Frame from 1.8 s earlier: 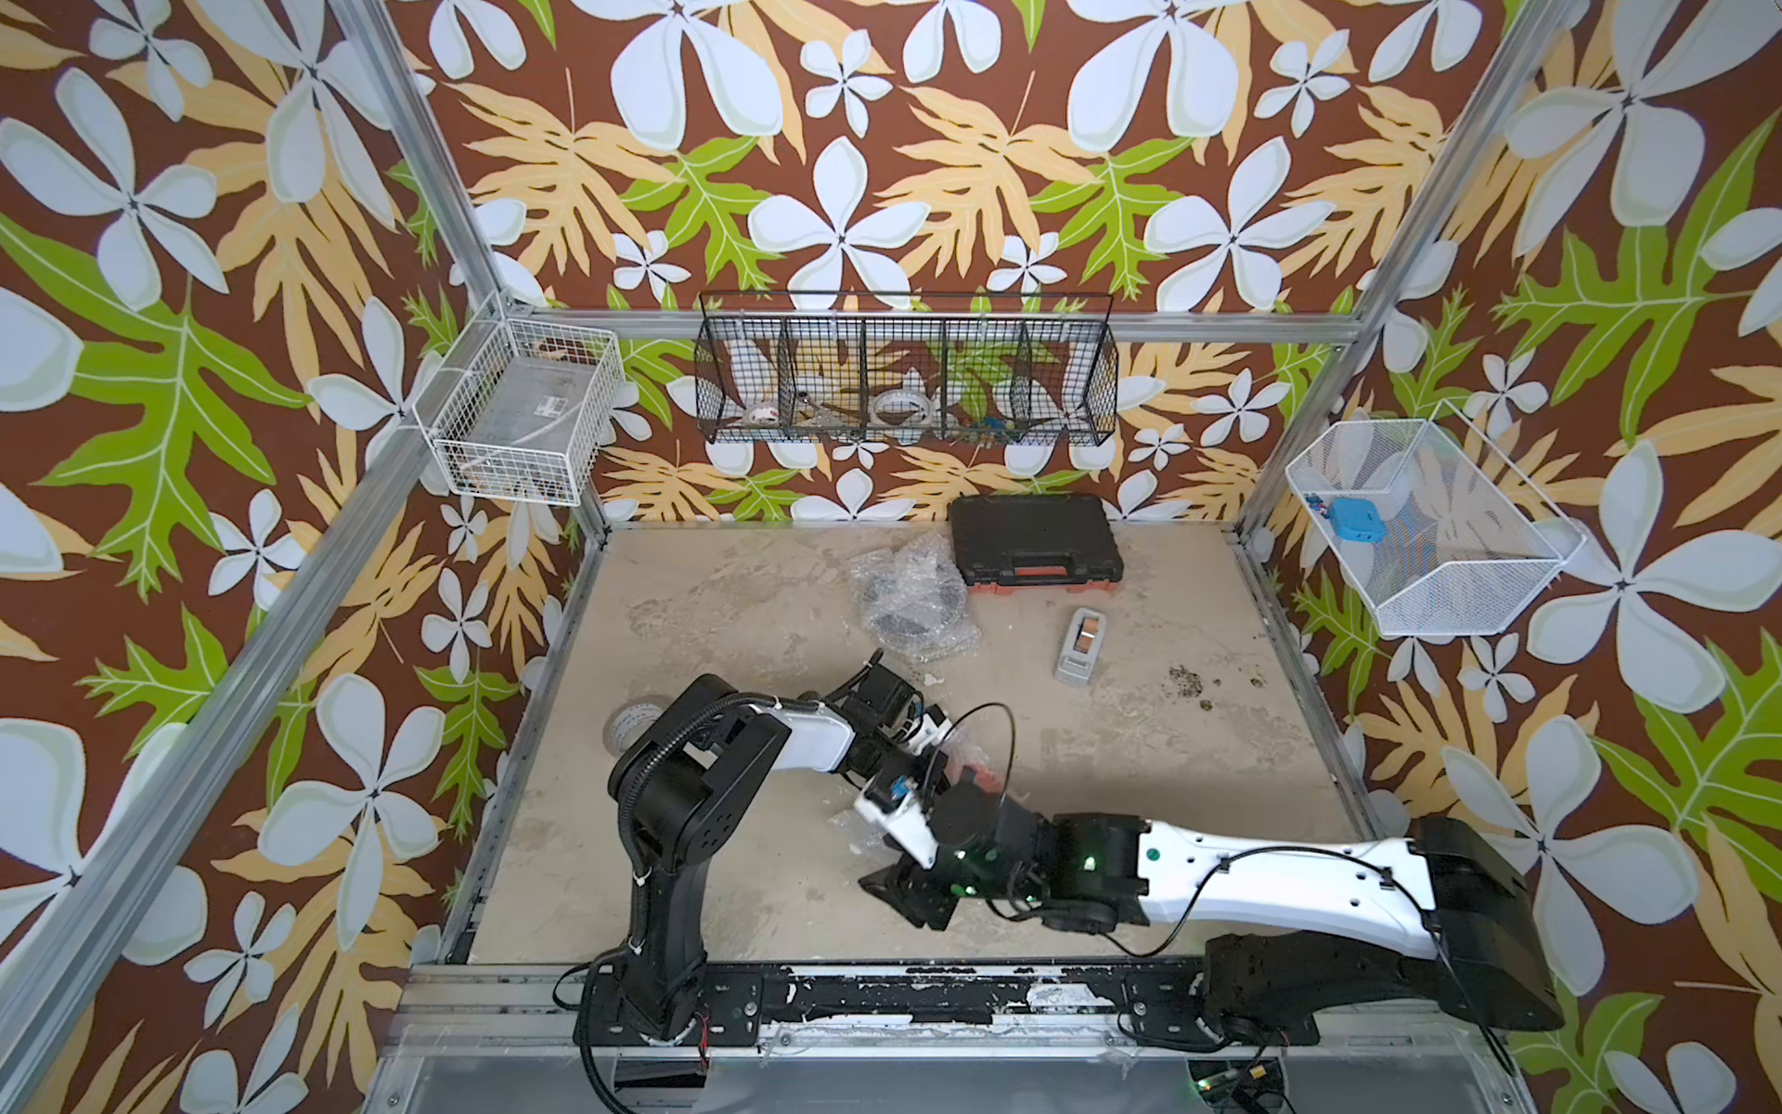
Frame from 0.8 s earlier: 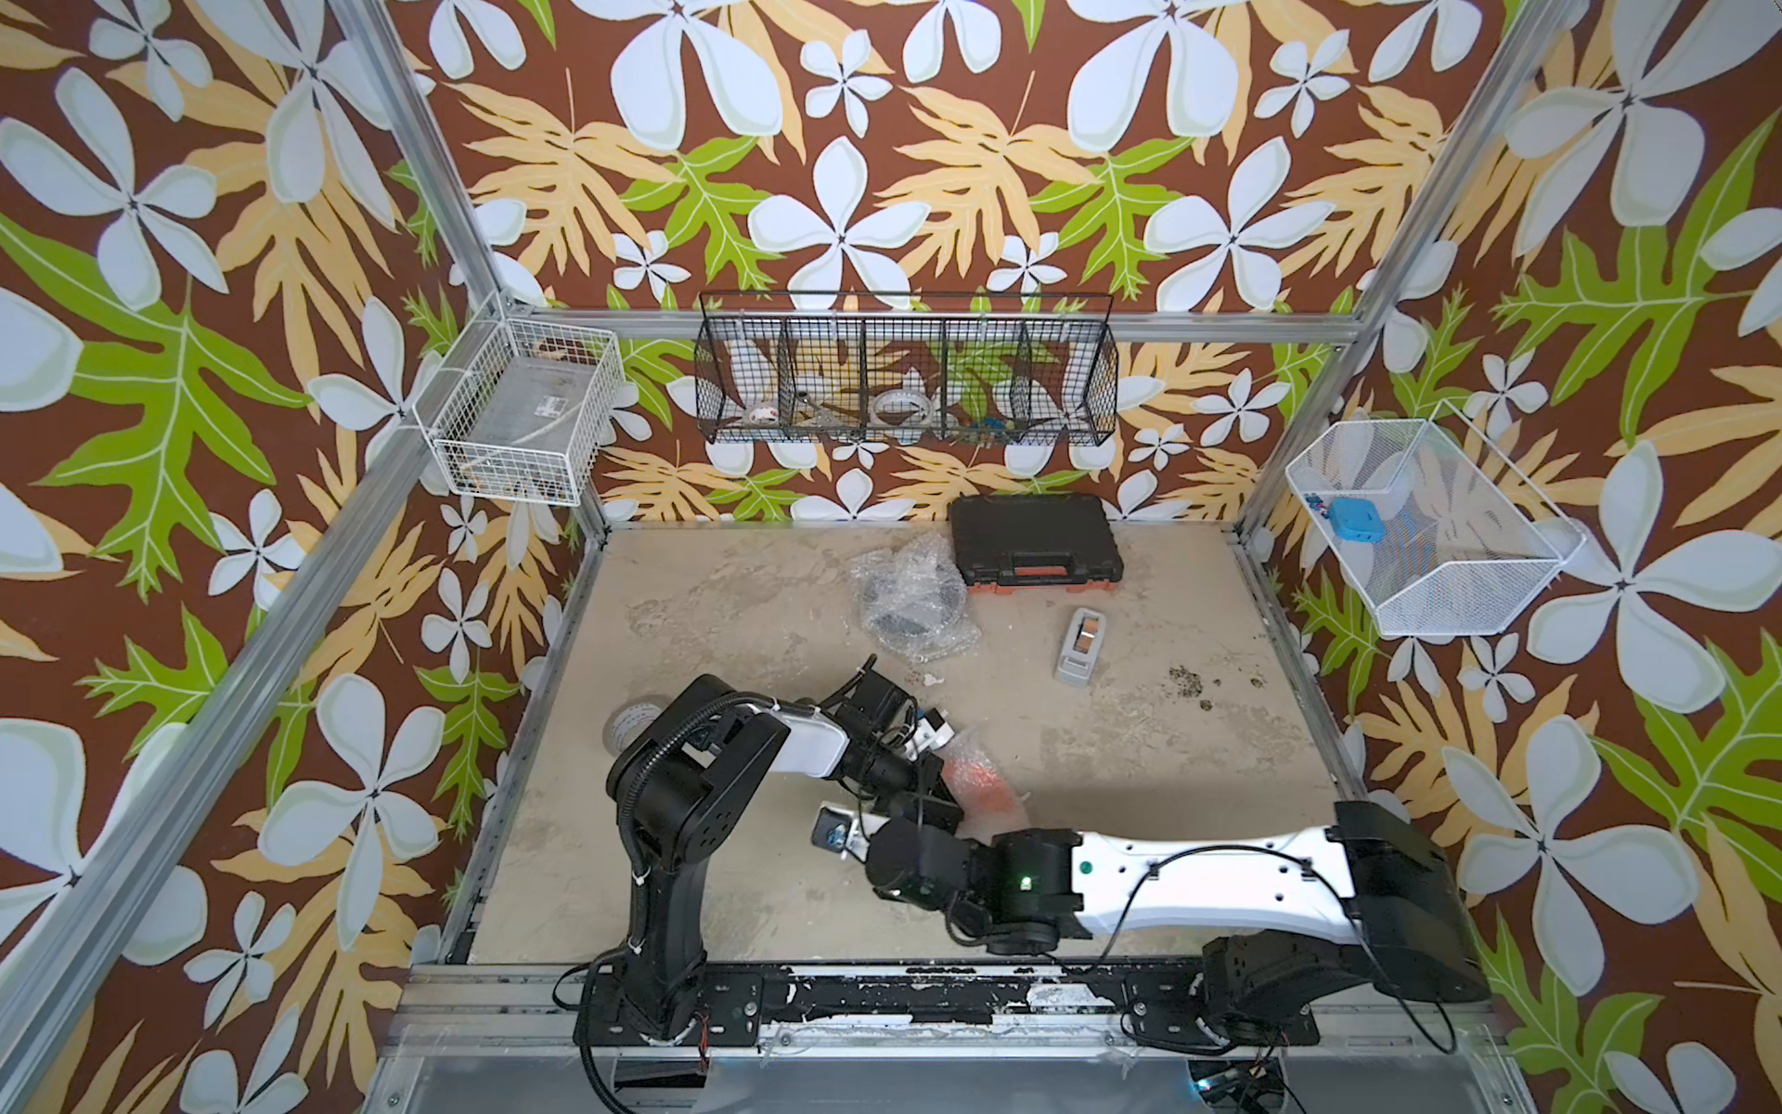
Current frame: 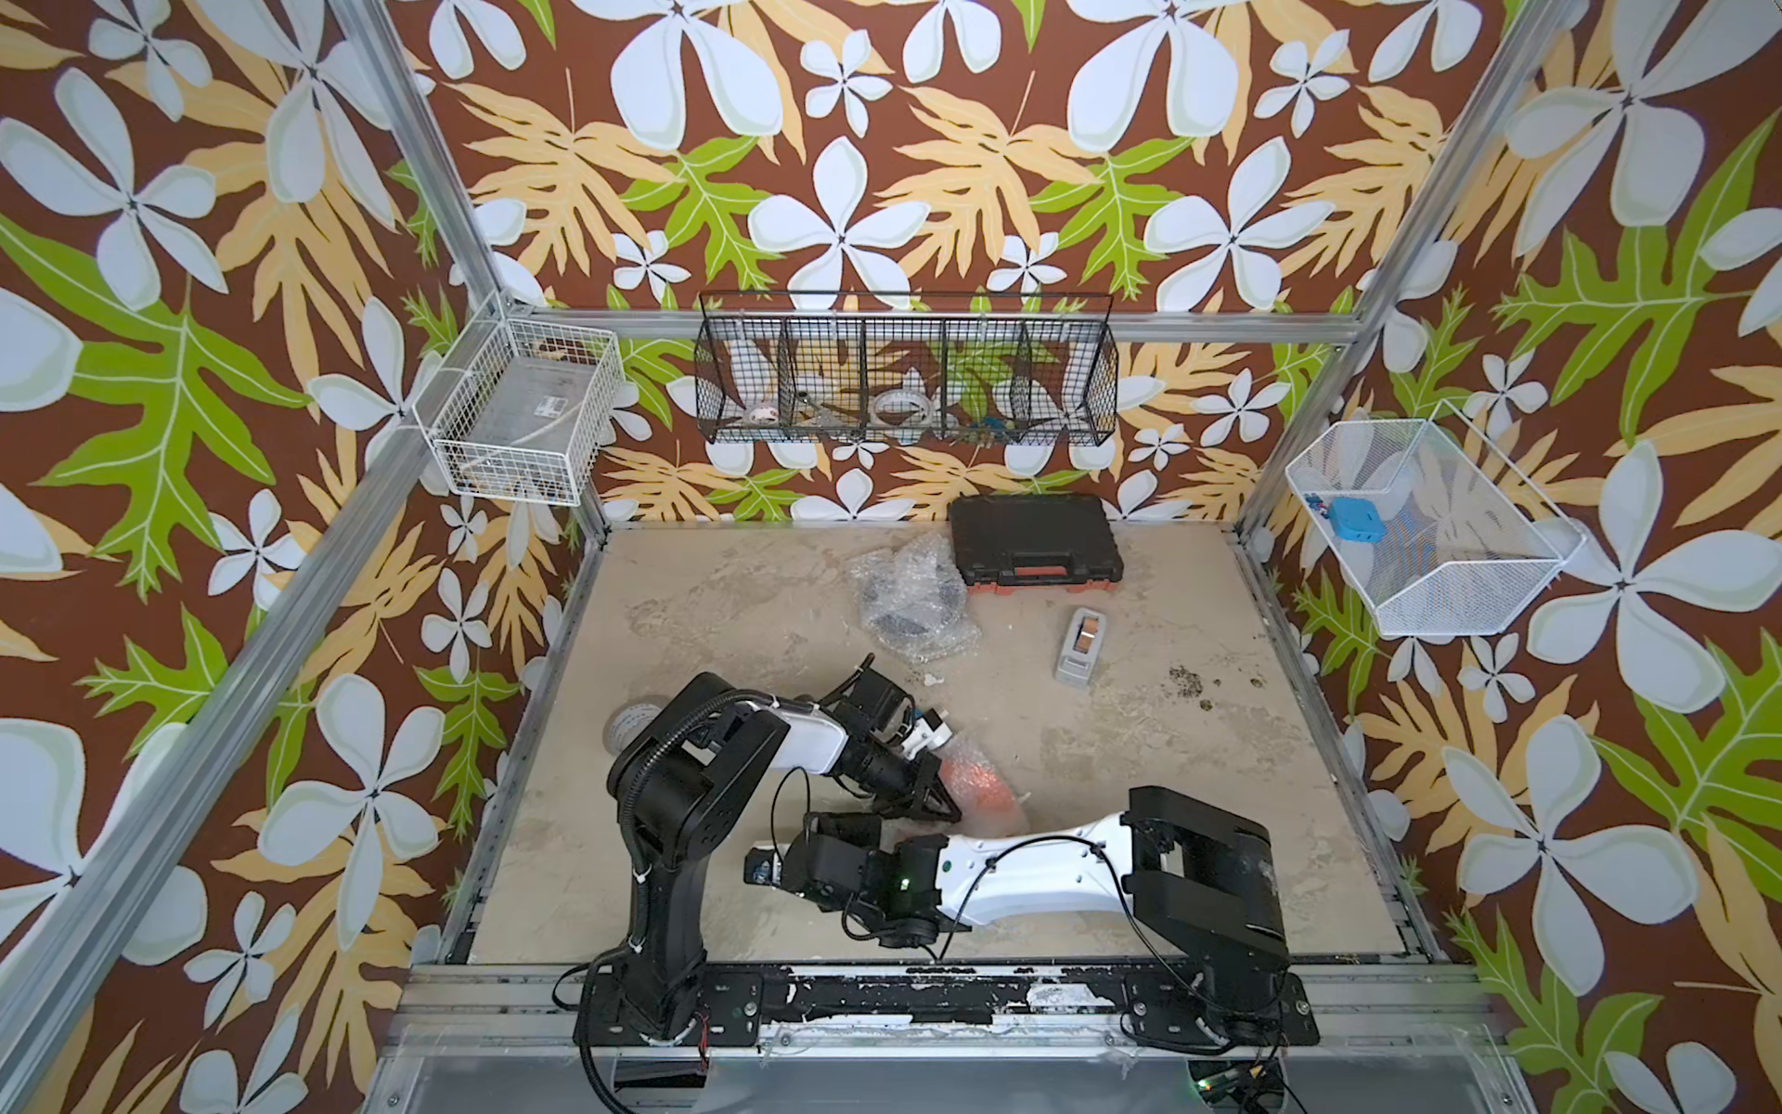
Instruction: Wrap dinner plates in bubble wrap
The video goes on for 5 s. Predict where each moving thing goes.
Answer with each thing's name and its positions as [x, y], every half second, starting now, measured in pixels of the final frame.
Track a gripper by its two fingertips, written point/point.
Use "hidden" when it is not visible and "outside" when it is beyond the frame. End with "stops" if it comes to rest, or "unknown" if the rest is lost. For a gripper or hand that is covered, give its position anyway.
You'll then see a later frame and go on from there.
orange dinner plate: [963, 810] [952, 819] [952, 819] [952, 819] [952, 819] [952, 819] [952, 820] [952, 828] [952, 835] [963, 850] [966, 855]
clear bubble wrap sheet: [938, 808] [930, 810] [927, 810] [923, 805] [918, 799] [916, 797] [918, 800] [925, 815] [933, 830] [939, 849] [941, 852]
robot's left gripper: [954, 822]/[955, 822] [952, 823]/[952, 823] [949, 816]/[949, 816] [939, 811]/[940, 811] [875, 770]/[897, 768] [807, 772]/[848, 761] [859, 738]/[879, 733] [887, 727]/[888, 727] [949, 808]/[949, 808] [945, 840]/[946, 840] [941, 836]/[943, 836]
robot's right gripper: [821, 849]/[824, 816] [919, 794]/[920, 792] [962, 780]/[974, 768] [940, 819]/[941, 818] [937, 818]/[937, 818] [942, 813]/[943, 813] [946, 786]/[947, 786] [981, 838]/[982, 839] [954, 822]/[955, 822] [957, 772]/[980, 779] [960, 810]/[963, 811]

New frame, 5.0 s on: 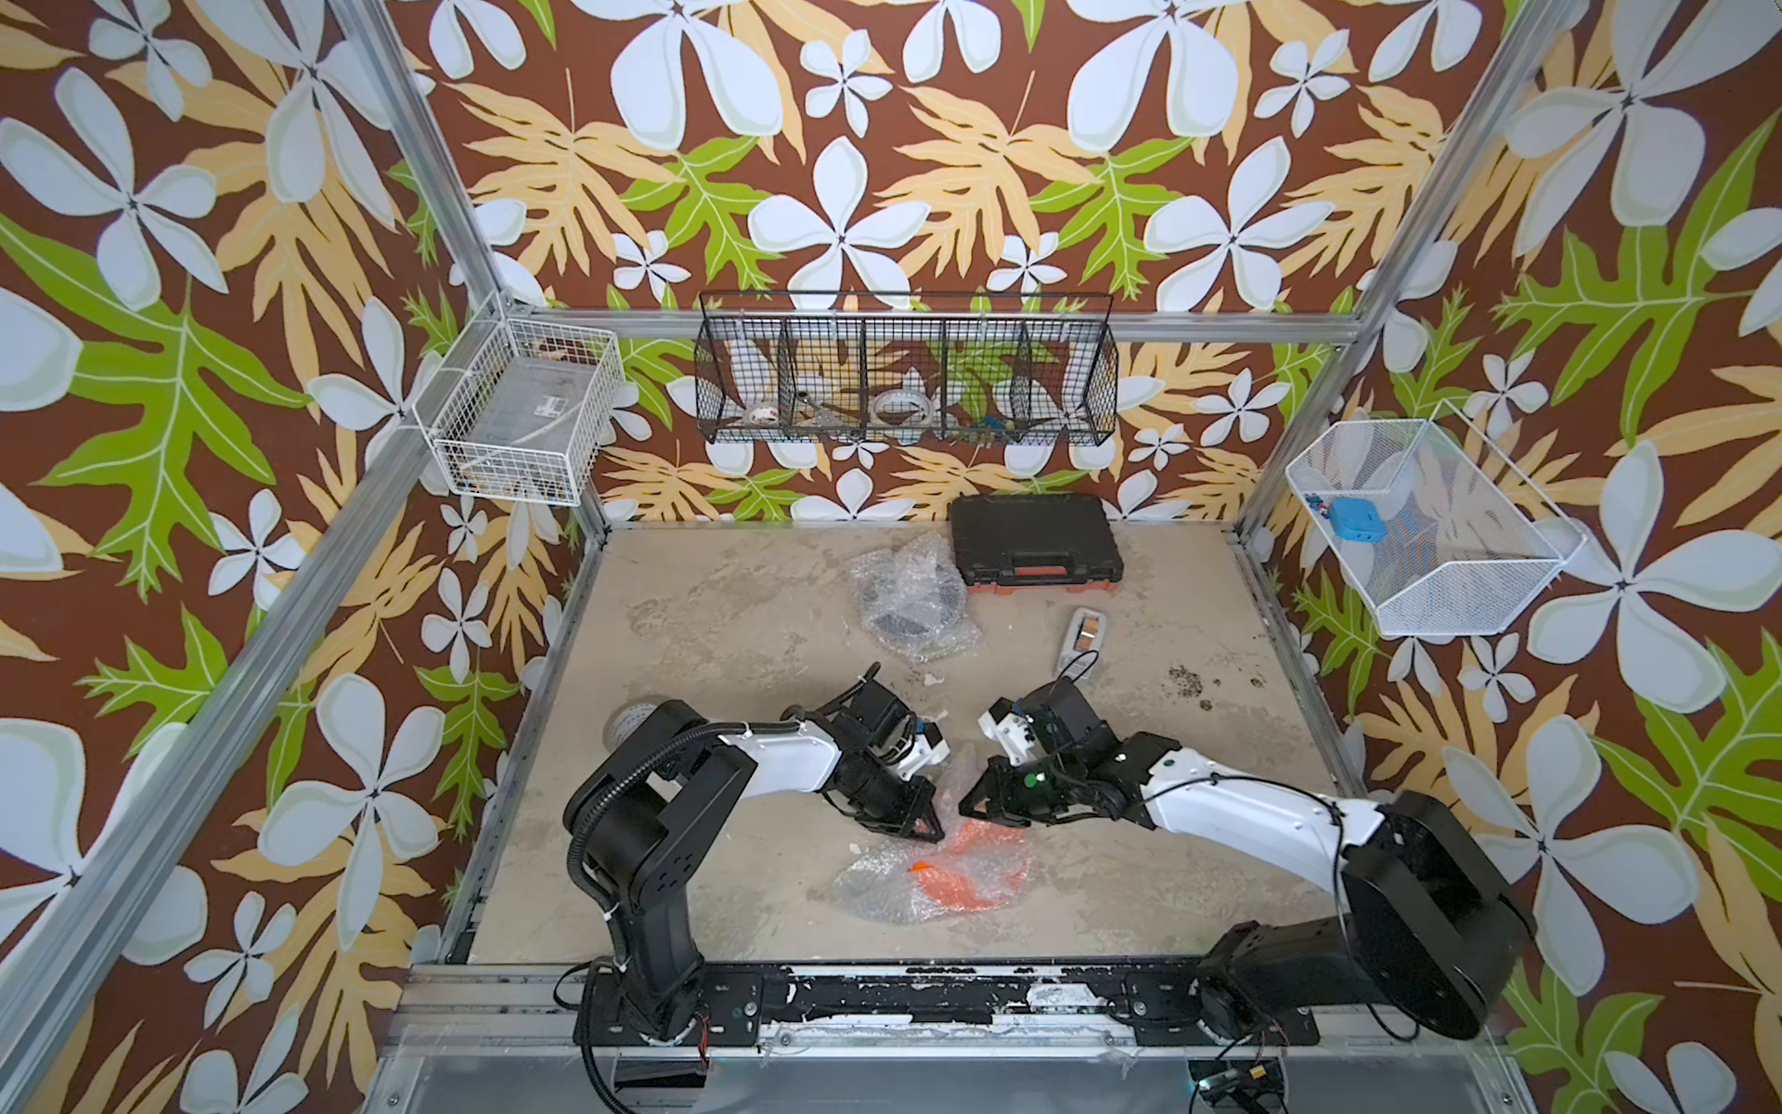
robot's left gripper: [941, 836]/[943, 836] [941, 826]/[941, 826] [950, 812]/[950, 812] [957, 865]/[957, 865] [957, 866]/[958, 866] [957, 860]/[959, 861] [938, 812]/[959, 815] [821, 863]/[855, 852] [872, 849]/[874, 848] [970, 850]/[971, 850] [969, 887]/[969, 887]
robot's right gripper: [960, 810]/[963, 811] [976, 844]/[977, 844] [951, 842]/[953, 843] [967, 796]/[974, 799] [961, 824]/[984, 837] [977, 844]/[979, 844] [977, 879]/[979, 880] [976, 876]/[978, 877] [975, 876]/[977, 877] [962, 872]/[963, 873] [976, 855]/[986, 861]

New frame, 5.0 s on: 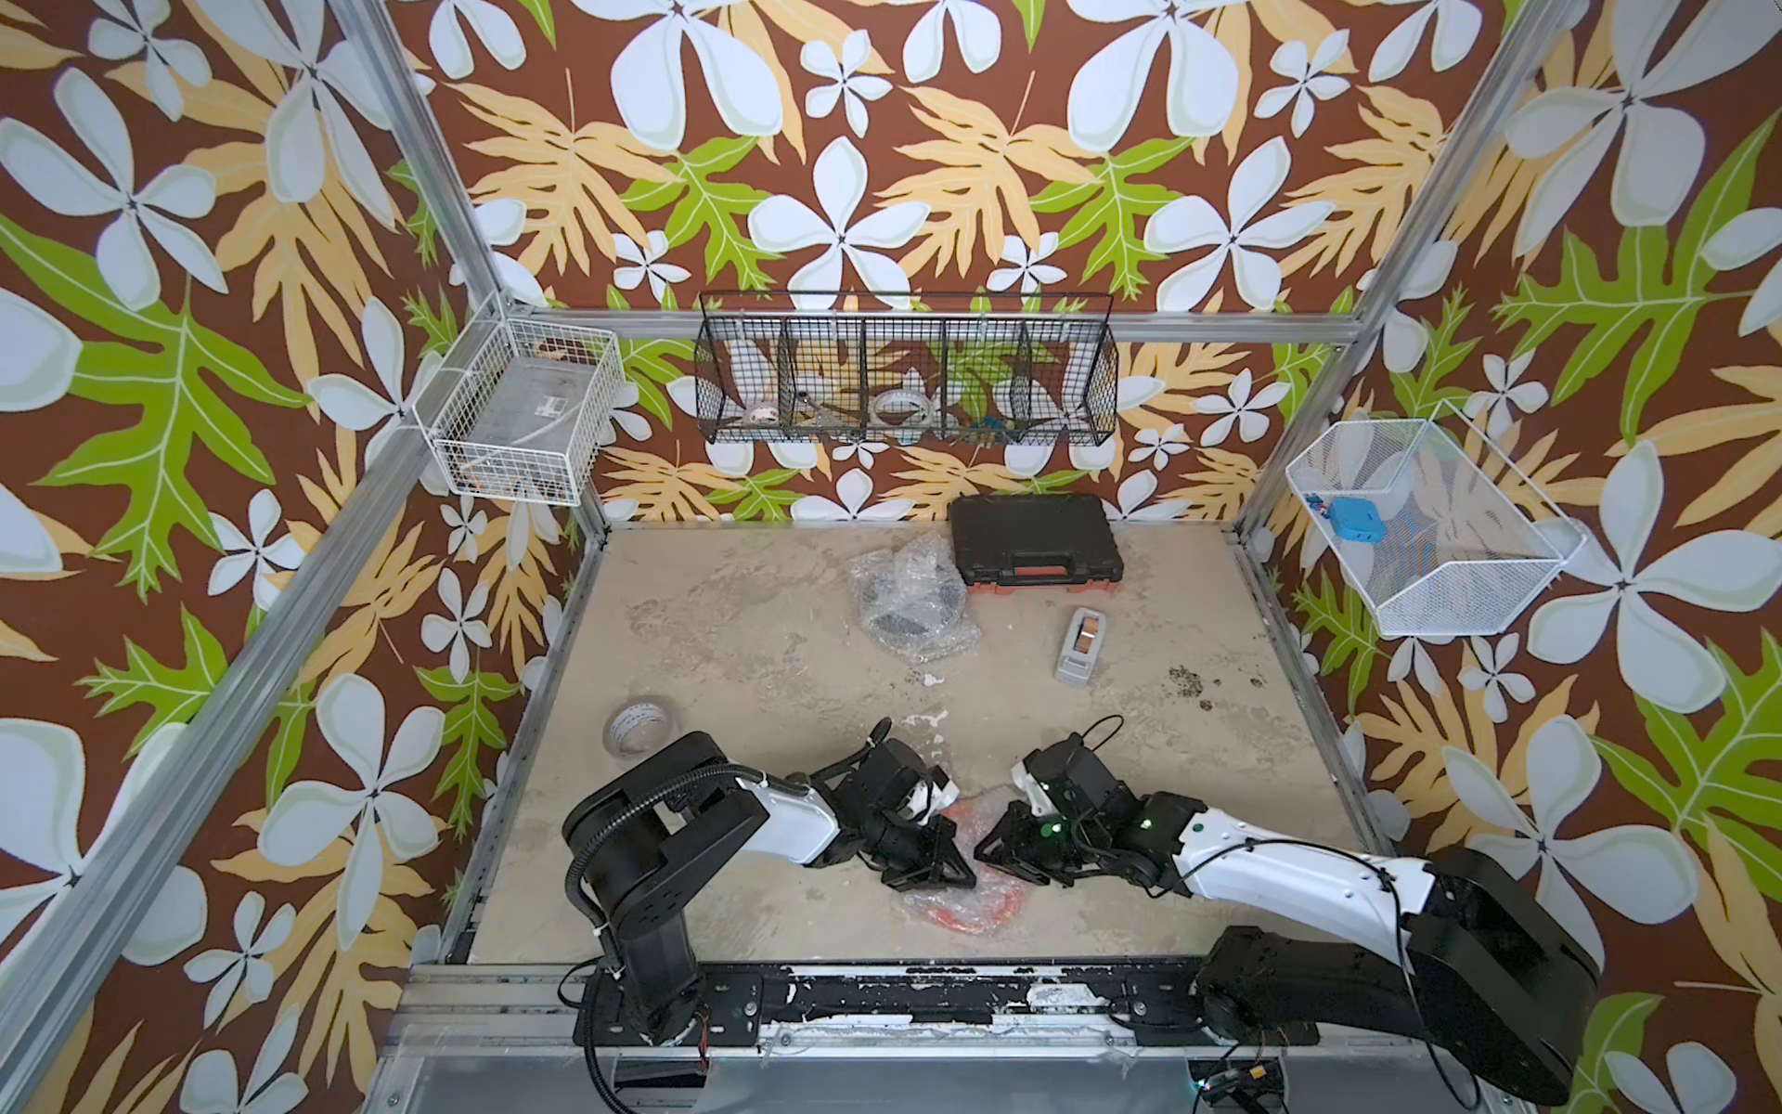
robot's left gripper: [969, 887]/[969, 887] [992, 850]/[992, 850] [988, 879]/[988, 879] [990, 881]/[990, 881] [988, 879]/[988, 879] [989, 876]/[989, 876] [975, 853]/[991, 849] [969, 856]/[974, 855] [970, 881]/[972, 880] stops
robot's right gripper: [976, 855]/[986, 861] [972, 896]/[974, 896] [976, 855]/[996, 860] [960, 877]/[976, 878] [963, 885]/[979, 886] [951, 886]/[967, 888] [991, 872]/[993, 873] [999, 871]/[1000, 871] [1021, 780]/[1043, 789] [1111, 636]/[1124, 653] [1083, 644]/[1094, 659]

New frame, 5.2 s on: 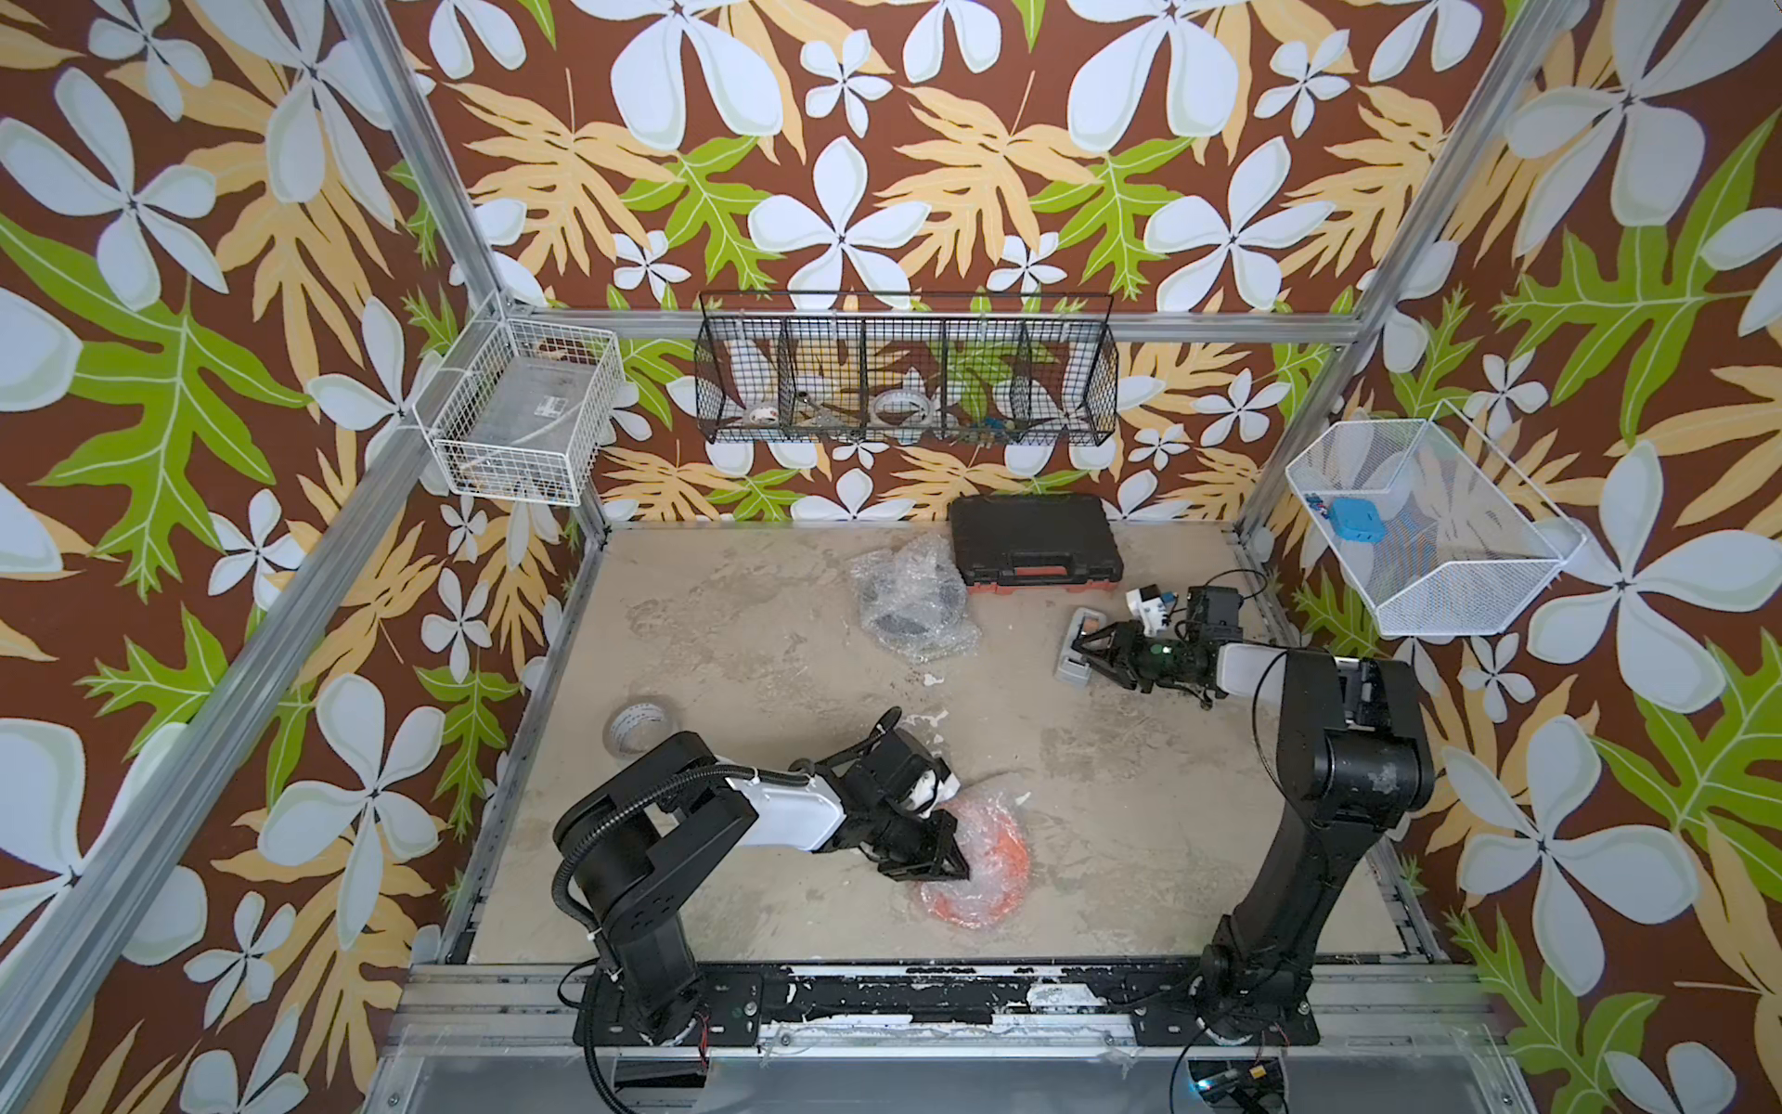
robot's right gripper: [1073, 646]/[1082, 659] [1072, 650]/[1076, 654] [1078, 651]/[1078, 652] [1068, 703]/[1068, 704] [1051, 775]/[1055, 782] [1087, 686]/[1099, 702] [1066, 676]/[1075, 686] [1070, 675]/[1071, 676] [1070, 698]/[1070, 699] [1061, 703]/[1062, 703] [1017, 861]/[1017, 861]

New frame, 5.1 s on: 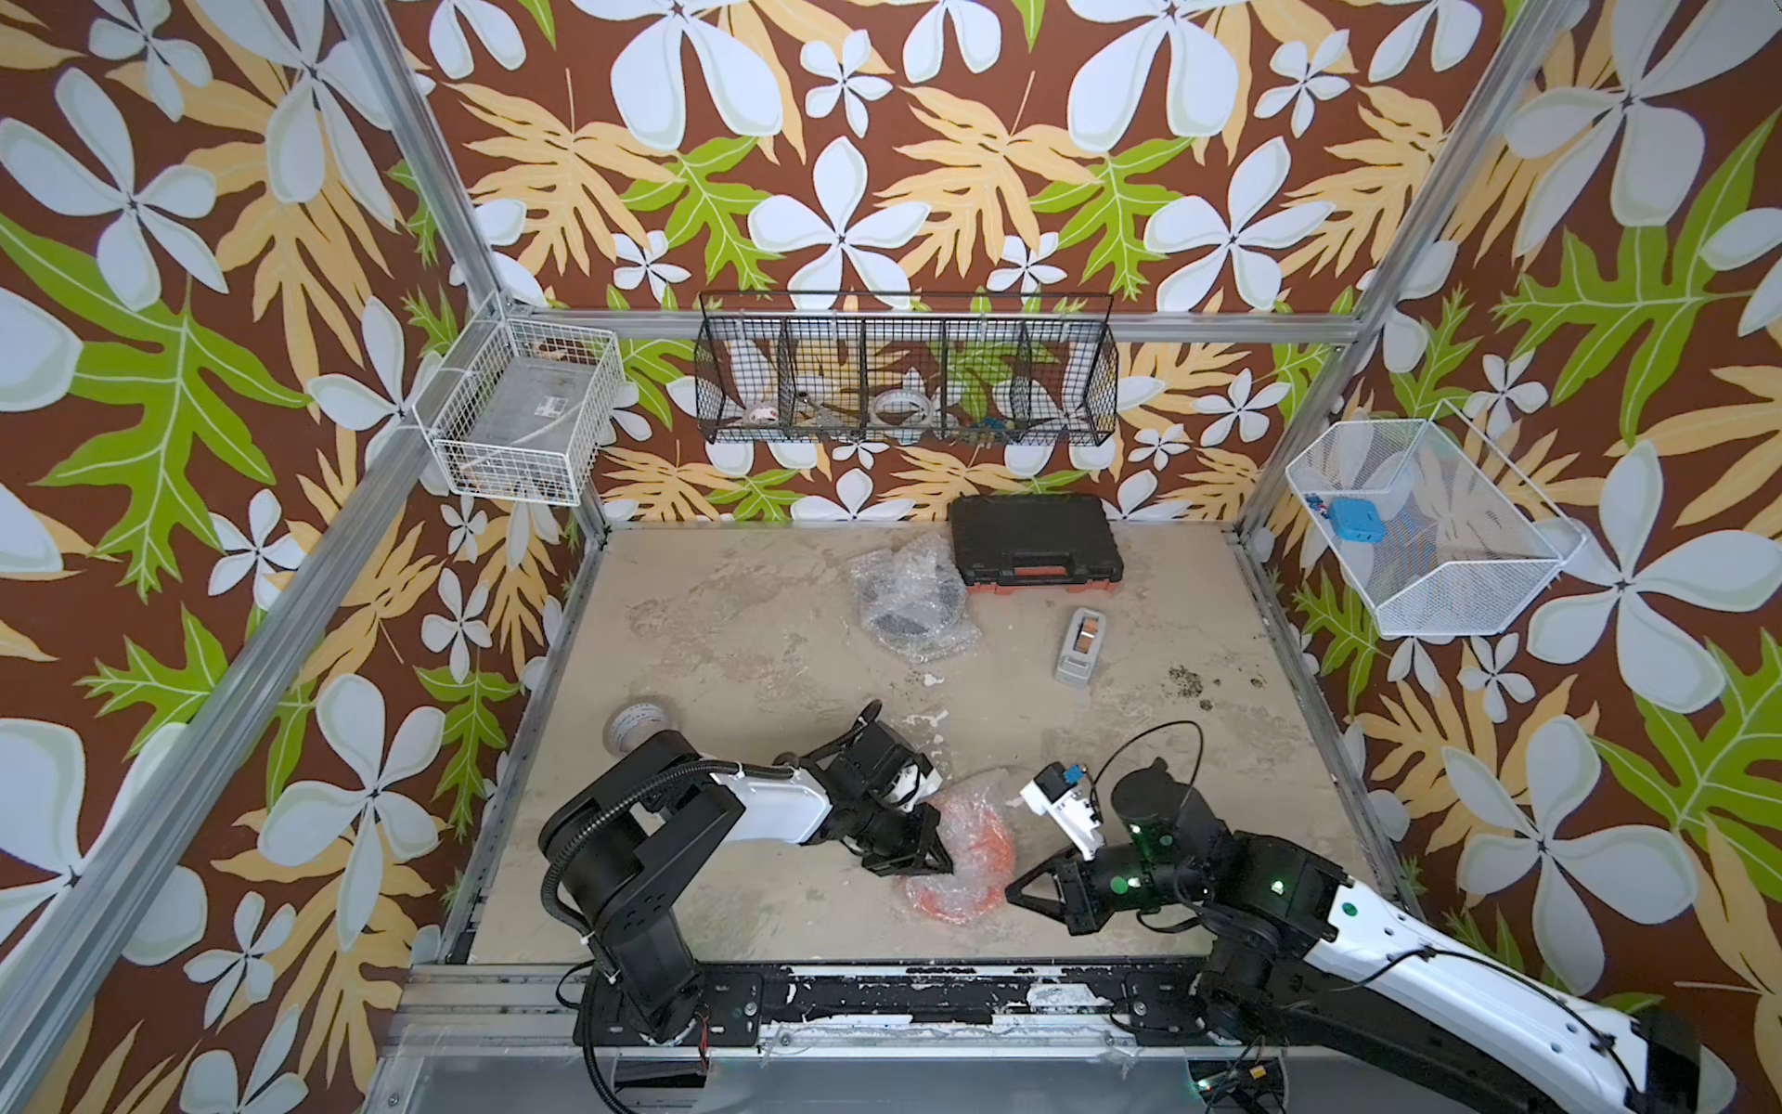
robot's left gripper: [950, 868]/[951, 867] [949, 868]/[950, 868] [948, 868]/[948, 868] [950, 869]/[950, 869] [950, 870]/[951, 870] [948, 870]/[949, 870] [937, 850]/[941, 849] [975, 859]/[983, 858] [978, 879]/[986, 879] stops
robot's right gripper: [1006, 894]/[1006, 894] [968, 842]/[969, 842] [953, 817]/[954, 817] [973, 860]/[974, 860] [966, 898]/[967, 898] [954, 835]/[954, 835] [962, 842]/[963, 842] [961, 842]/[962, 841] [966, 825]/[975, 823] [996, 796]/[1015, 796] [980, 851]/[981, 851]

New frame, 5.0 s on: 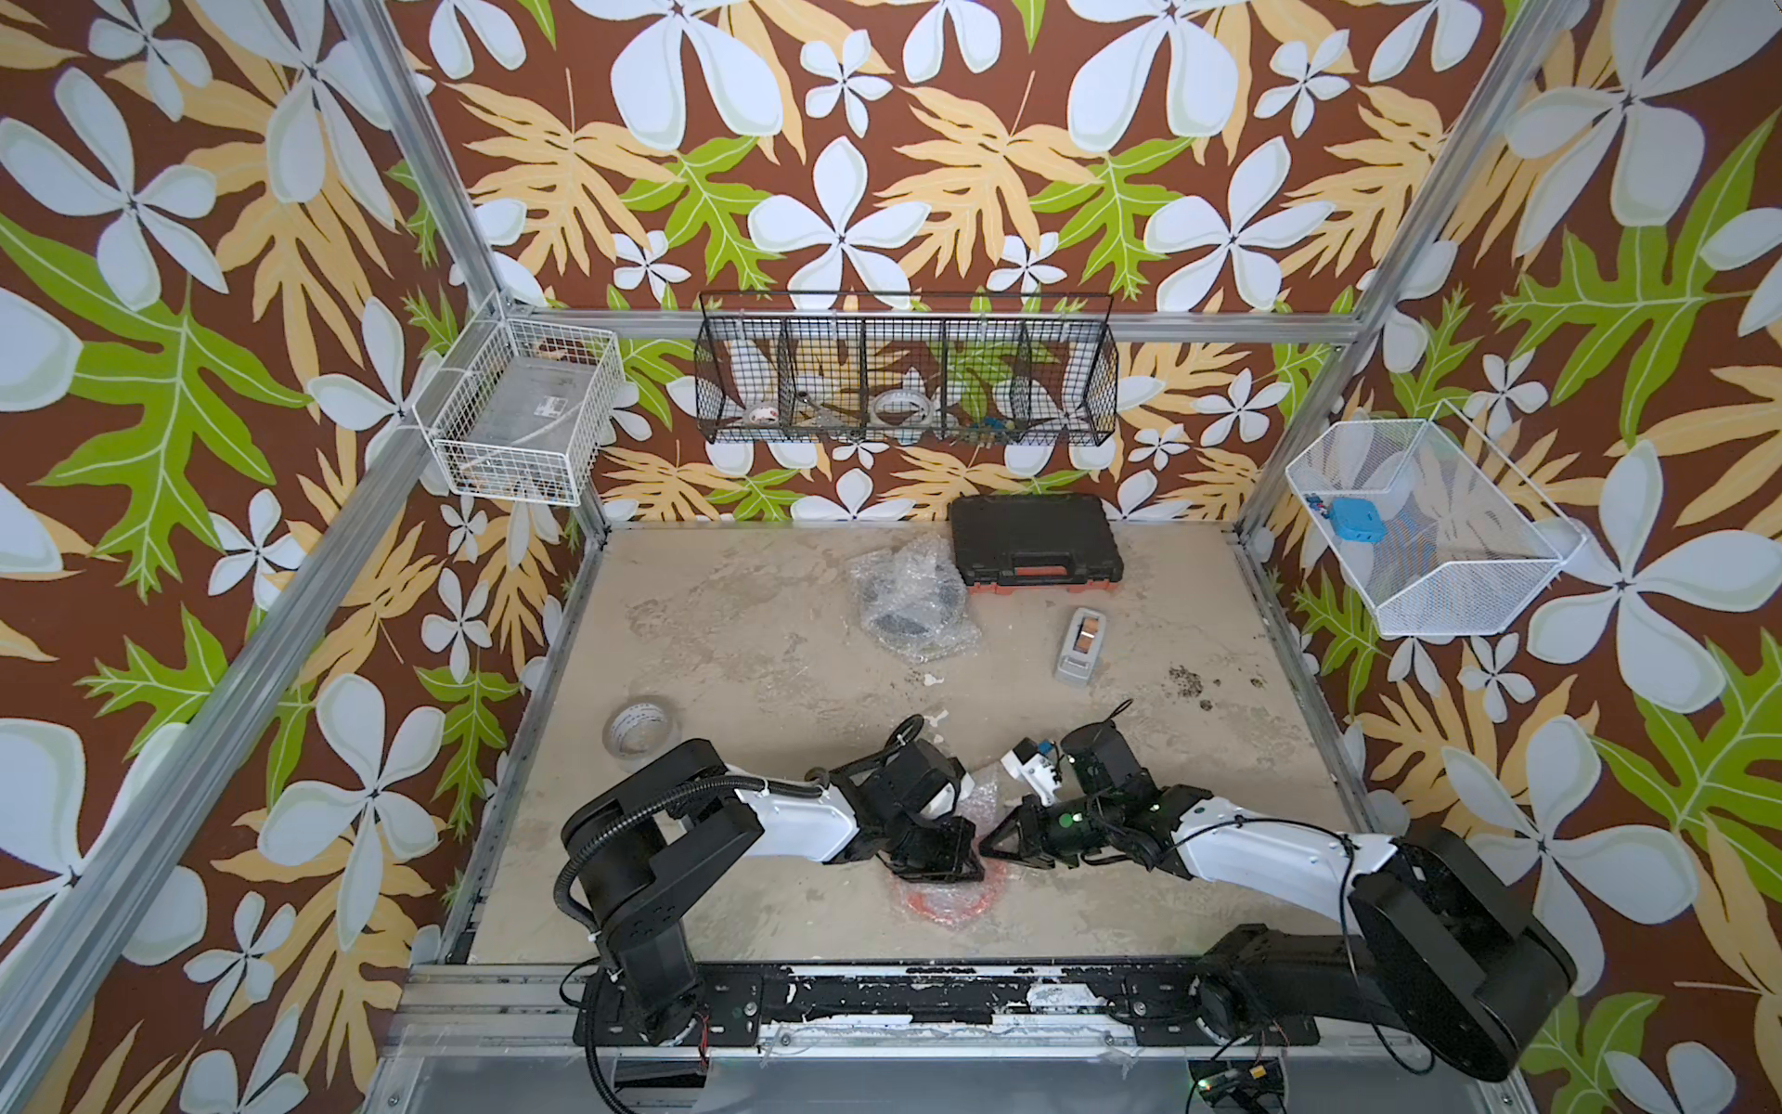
robot's left gripper: [976, 879]/[976, 879] [967, 863]/[967, 863] [947, 883]/[947, 883] [954, 882]/[954, 882] [971, 831]/[971, 831] [956, 878]/[956, 878] [966, 884]/[966, 884] [958, 843]/[968, 842] [939, 890]/[939, 890] [954, 828]/[959, 827] [790, 731]/[855, 717]
robot's right gripper: [980, 851]/[981, 851] [972, 865]/[972, 865] [973, 825]/[974, 825] [948, 850]/[949, 850] [947, 843]/[948, 843] [952, 842]/[954, 842] [966, 852]/[968, 852] [952, 871]/[953, 871] [970, 844]/[978, 844] [1025, 816]/[1049, 821] [1103, 723]/[1154, 746]

